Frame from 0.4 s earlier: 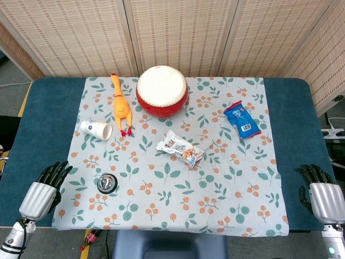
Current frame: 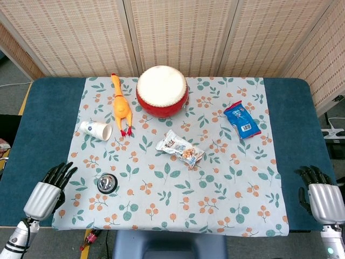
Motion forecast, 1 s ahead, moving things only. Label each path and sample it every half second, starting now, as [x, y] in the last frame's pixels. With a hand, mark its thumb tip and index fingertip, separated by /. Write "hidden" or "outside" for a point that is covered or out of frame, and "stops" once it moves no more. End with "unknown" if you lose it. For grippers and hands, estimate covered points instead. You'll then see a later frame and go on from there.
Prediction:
left robot hand: [63, 193]/[77, 168] [101, 196]/[117, 175] [113, 197]/[127, 179]

